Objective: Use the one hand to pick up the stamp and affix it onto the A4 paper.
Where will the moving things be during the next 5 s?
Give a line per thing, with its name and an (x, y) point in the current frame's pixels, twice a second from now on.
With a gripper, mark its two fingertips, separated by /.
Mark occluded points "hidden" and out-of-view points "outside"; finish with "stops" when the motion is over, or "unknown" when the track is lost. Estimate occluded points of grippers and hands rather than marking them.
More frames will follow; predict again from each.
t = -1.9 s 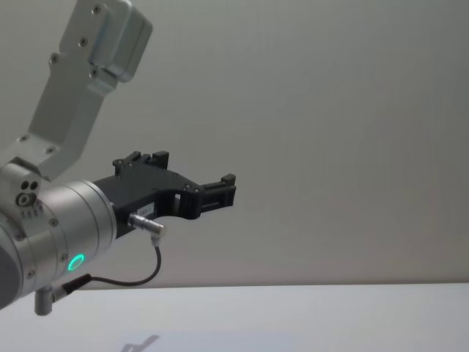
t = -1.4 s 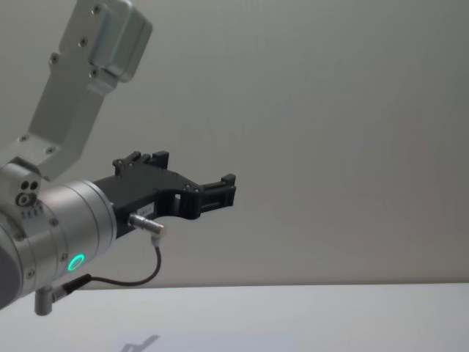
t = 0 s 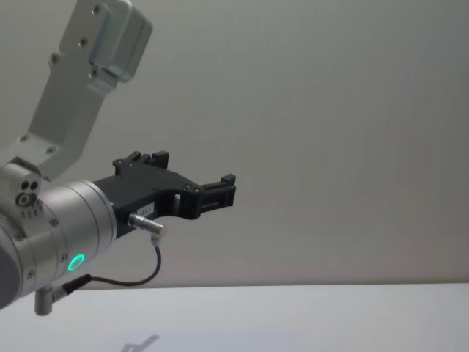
wooden block stamp: hidden hidden hidden hidden (400, 267) (325, 271) hidden hidden hidden hidden hidden
right gripper: outside outside outside outside (394, 258)/(415, 252) (318, 263)/(339, 255) outside outside outside outside outside

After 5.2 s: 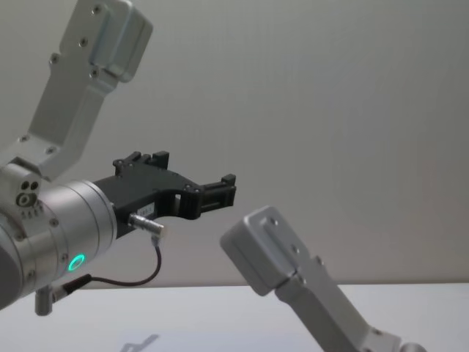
wooden block stamp: hidden hidden hidden hidden hidden hidden hidden (311, 322) (416, 304) (462, 300) hidden
right gripper: outside outside outside outside outside outside outside (301, 324)/(319, 308) (377, 305)/(394, 290) outside outside

